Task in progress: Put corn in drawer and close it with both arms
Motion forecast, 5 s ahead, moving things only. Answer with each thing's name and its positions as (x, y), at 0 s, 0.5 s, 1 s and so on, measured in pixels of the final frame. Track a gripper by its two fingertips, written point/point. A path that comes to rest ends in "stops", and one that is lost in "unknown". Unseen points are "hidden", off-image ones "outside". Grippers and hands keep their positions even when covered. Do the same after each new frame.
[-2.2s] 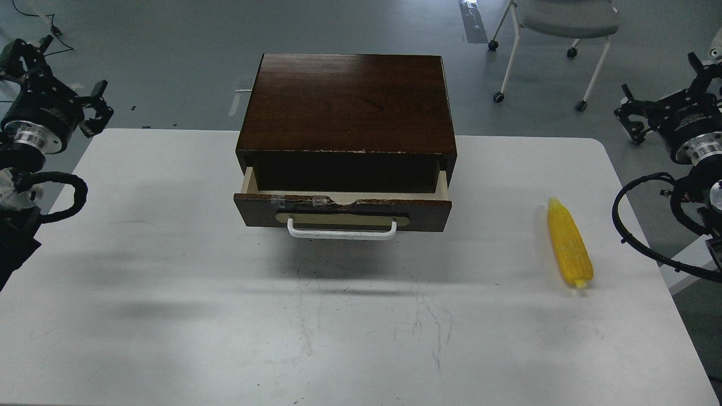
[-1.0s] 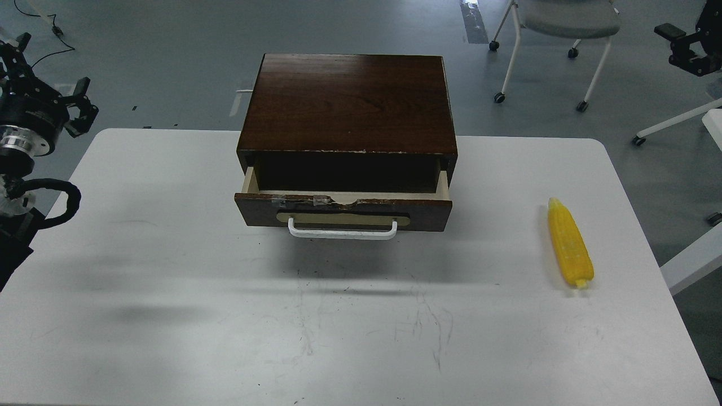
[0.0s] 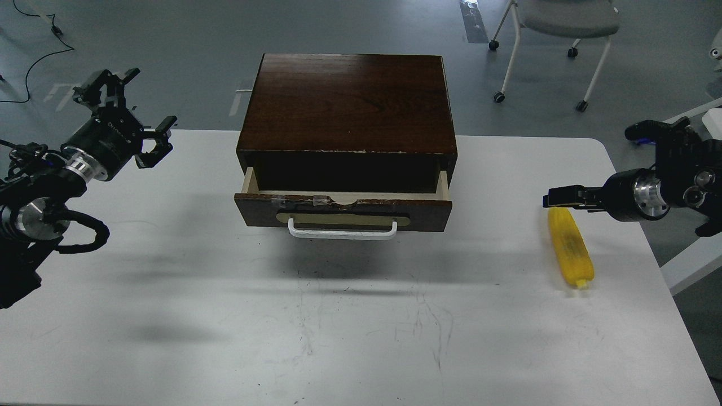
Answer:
yellow corn cob: (570, 242) (570, 241) (563, 227) (524, 89) (431, 98) (324, 160) (319, 171) (312, 168) (300, 164) stops
robot's left gripper: (140, 71)/(176, 114) (143, 77)/(178, 120) (127, 70)/(165, 113) (103, 58)/(143, 102) (101, 57)/(142, 102) (96, 55)/(139, 99) (95, 54)/(138, 97) (99, 58)/(141, 101) (71, 30)/(114, 69) outside (323, 0)/(323, 0)
robot's right gripper: (550, 207)/(591, 213) (566, 235)/(590, 236) (564, 226)/(565, 226) (544, 74)/(544, 74) (379, 93)/(379, 93) (344, 168)/(343, 162) (344, 192)/(341, 163) (344, 191)/(341, 151) (335, 103)/(353, 45) outside outside/(586, 2)

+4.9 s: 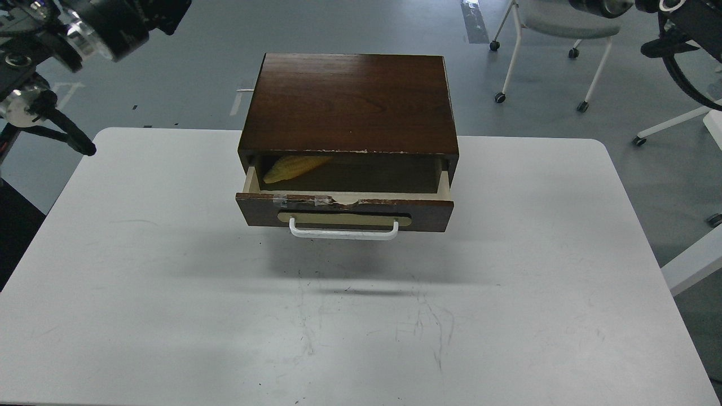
wooden drawer with white handle: (344, 196) (344, 196) (344, 196) (344, 196) (344, 196) (344, 195) (344, 190) (344, 185) (345, 180) (345, 178) (346, 174)
robot's left gripper: outside (384, 133)/(384, 133) (361, 211)/(361, 211) (320, 258)/(320, 258) (317, 261)/(317, 261) (305, 243)/(305, 243) (304, 232)/(304, 232) (307, 218)/(307, 218) (303, 207)/(303, 207) (303, 206)/(303, 206) (300, 196)/(300, 196)
robot's right gripper: outside outside/(598, 15) (674, 20)/(618, 61) (664, 18)/(610, 60) stops

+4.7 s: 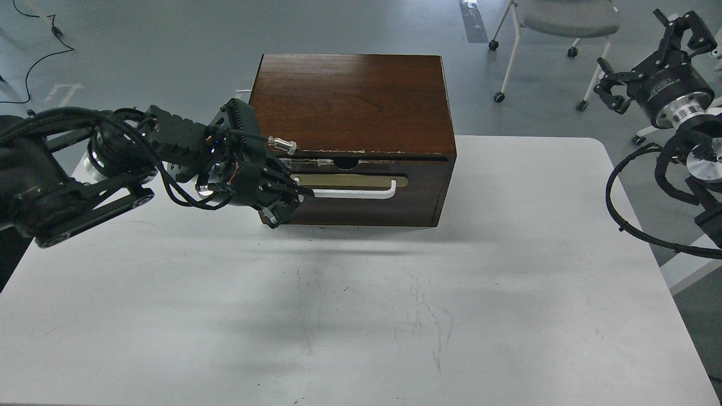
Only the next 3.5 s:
robot's left gripper: (302, 200)/(302, 200) (300, 196)/(300, 196) (309, 192)/(309, 192) (293, 174)/(293, 174) (283, 111)/(282, 111) outside outside (58, 2)/(116, 43)
robot's right gripper: (662, 16)/(608, 59) (663, 16)/(609, 59) (661, 17)/(607, 60) (646, 10)/(593, 54) (649, 1)/(595, 47) outside/(616, 36) outside/(627, 21) (695, 4)/(627, 34)

